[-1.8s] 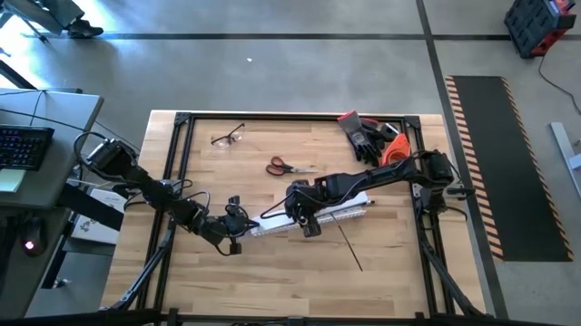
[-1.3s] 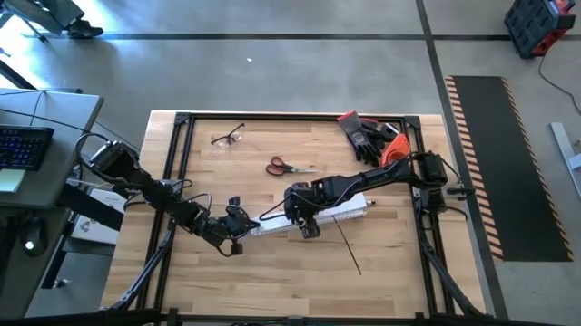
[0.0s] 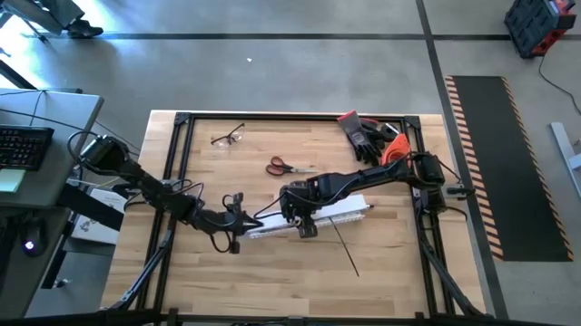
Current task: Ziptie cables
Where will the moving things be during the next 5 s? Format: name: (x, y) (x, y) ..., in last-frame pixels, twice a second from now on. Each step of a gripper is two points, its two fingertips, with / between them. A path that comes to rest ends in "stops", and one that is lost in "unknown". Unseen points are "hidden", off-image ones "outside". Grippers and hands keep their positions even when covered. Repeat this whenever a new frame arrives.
white plastic duct cover: (306, 212) (305, 214) (305, 214) (306, 215) (306, 219) (306, 220) (307, 219) (308, 218) (307, 217) (313, 212) (318, 243)
robot's right gripper: (295, 223)/(293, 211) (295, 227)/(293, 215) (295, 226)/(293, 213) (296, 229)/(294, 217) (296, 231)/(294, 218) (296, 232)/(294, 219) (296, 231)/(294, 219) (298, 230)/(296, 217) (297, 230)/(295, 217) (299, 219)/(296, 206) (305, 261)/(302, 246)

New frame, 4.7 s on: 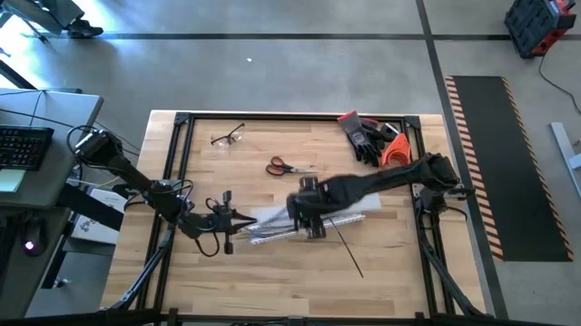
white plastic duct cover: (315, 209) (319, 252) (317, 259) (316, 259) (317, 265) (320, 274) (320, 271) (318, 259) (315, 245) (313, 230) (305, 218)
robot's left gripper: (257, 221)/(257, 221) (254, 229)/(254, 229) (255, 228)/(255, 228) (256, 226)/(256, 226) (256, 226)/(256, 226) (256, 225)/(256, 225) (257, 223)/(257, 223) (257, 222)/(257, 222) (258, 223)/(258, 223) (252, 227)/(252, 227) (248, 230)/(248, 230)
robot's right gripper: (303, 219)/(301, 205) (307, 274)/(304, 260) (308, 265)/(307, 251) (303, 269)/(299, 255) (306, 270)/(302, 252) (311, 291)/(309, 271) (307, 281)/(306, 262) (306, 275)/(306, 258) (305, 271)/(303, 258) (304, 243)/(301, 229) (296, 230)/(292, 218)

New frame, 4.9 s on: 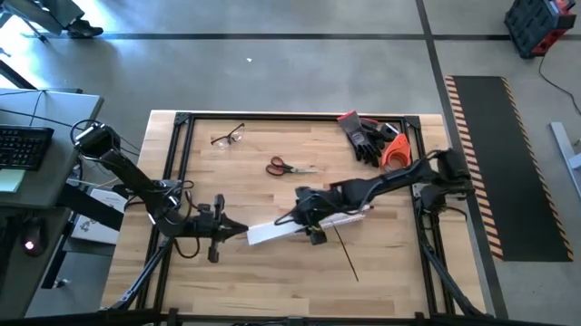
white plastic duct cover: (308, 221) (293, 207) (296, 179) (291, 178) (290, 177) (290, 177) (290, 178) (292, 186) (294, 190) (293, 188) (293, 180)
red-handled scissors: (287, 168) (284, 168) (282, 167) (282, 167) (281, 168) (281, 168) (276, 168) stops
robot's left gripper: (248, 228)/(248, 228) (249, 232)/(249, 232) (252, 234)/(252, 234) (253, 227)/(253, 227) (261, 193)/(261, 193) (256, 190)/(258, 194) (261, 198)/(262, 200) (258, 193)/(258, 193) (258, 185)/(258, 185) stops
robot's right gripper: (296, 231)/(292, 218) (289, 222)/(289, 222) (287, 225)/(285, 220) (287, 193)/(284, 181) (288, 190)/(286, 184) (284, 193)/(282, 188) (281, 190)/(279, 185) (284, 183)/(283, 177) (282, 177)/(282, 171) (290, 182)/(289, 170) (299, 188)/(298, 181)

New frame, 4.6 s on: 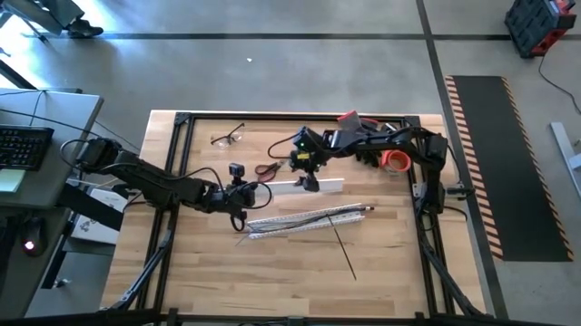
white plastic duct cover: (293, 187) (293, 178) (293, 169) (292, 175) (290, 180) (290, 180) (290, 179) (290, 179) (290, 181) stops
robot's left gripper: (257, 184)/(257, 184) (258, 181)/(258, 181) (252, 172)/(253, 175) (252, 185)/(253, 187) (252, 186)/(253, 188) (251, 186)/(252, 188) (251, 186)/(252, 188) (251, 185)/(252, 187) (251, 179)/(252, 180) stops
robot's right gripper: (293, 185)/(292, 172) (300, 184)/(299, 180) (304, 170)/(304, 170) (302, 178)/(302, 176) (301, 193)/(299, 180) (286, 192)/(282, 179) (285, 182)/(282, 169) (284, 190)/(281, 176) (288, 192)/(282, 173) (289, 191)/(285, 177) (291, 195)/(288, 182)

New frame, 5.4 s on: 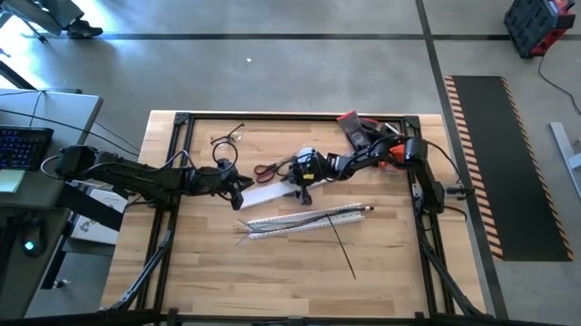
white plastic duct cover: (290, 187) (290, 187) (292, 189) (300, 184) (306, 208) (307, 217) stops
robot's left gripper: (253, 180)/(254, 182) (253, 181)/(254, 183) (253, 181)/(254, 183) (258, 178)/(258, 178) (255, 188)/(255, 188) (254, 214)/(254, 214) (259, 223)/(259, 223) (258, 226)/(258, 226) stops
robot's right gripper: (288, 202)/(285, 189) (287, 204)/(283, 189) (286, 201)/(283, 191) (289, 191)/(290, 181) (294, 212)/(293, 201) (296, 225)/(294, 212) stops

